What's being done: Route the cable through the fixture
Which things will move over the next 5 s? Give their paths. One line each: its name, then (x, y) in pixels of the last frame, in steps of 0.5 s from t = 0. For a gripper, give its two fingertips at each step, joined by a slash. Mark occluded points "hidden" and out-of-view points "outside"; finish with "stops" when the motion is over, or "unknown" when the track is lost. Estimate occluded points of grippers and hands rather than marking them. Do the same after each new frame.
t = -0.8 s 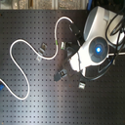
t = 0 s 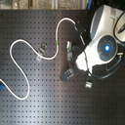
robot's right gripper: (89, 55)/(89, 54) (95, 55)/(95, 55) (99, 53)/(100, 52) (104, 52)/(104, 51) (104, 52)/(104, 51) (103, 53)/(102, 51) (101, 53)/(100, 52) (98, 54)/(98, 53) (98, 54)/(97, 53) (98, 56)/(97, 55) (96, 55)/(95, 54)

